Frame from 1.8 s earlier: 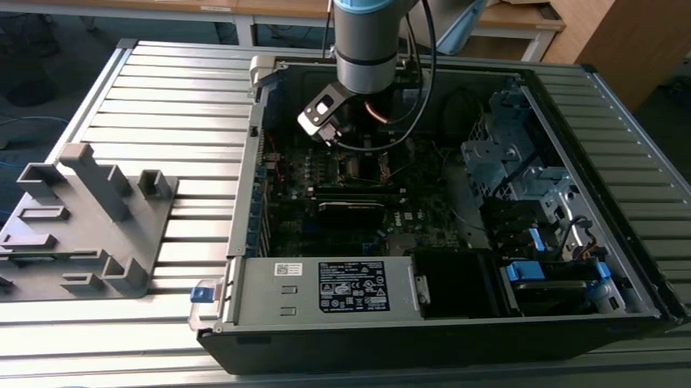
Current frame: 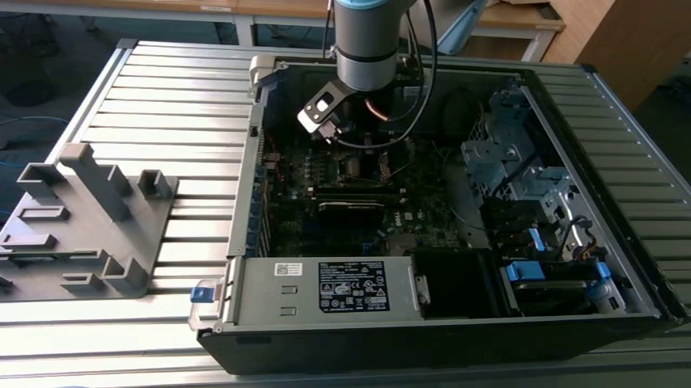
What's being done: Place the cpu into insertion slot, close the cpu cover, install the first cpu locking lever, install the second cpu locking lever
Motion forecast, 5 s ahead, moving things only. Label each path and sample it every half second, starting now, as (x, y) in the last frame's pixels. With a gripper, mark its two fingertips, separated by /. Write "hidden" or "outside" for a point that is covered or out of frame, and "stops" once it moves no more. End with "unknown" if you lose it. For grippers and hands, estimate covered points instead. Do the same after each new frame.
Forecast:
gripper: (366, 179)/(363, 156) (366, 175)/(364, 152) (366, 176)/(364, 153) (366, 176)/(364, 153) (366, 176)/(364, 153) (365, 172)/(364, 158) (365, 167)/(364, 163) (365, 165)/(365, 165) (363, 166)/(363, 165) (356, 166)/(356, 166) (357, 166)/(357, 166)

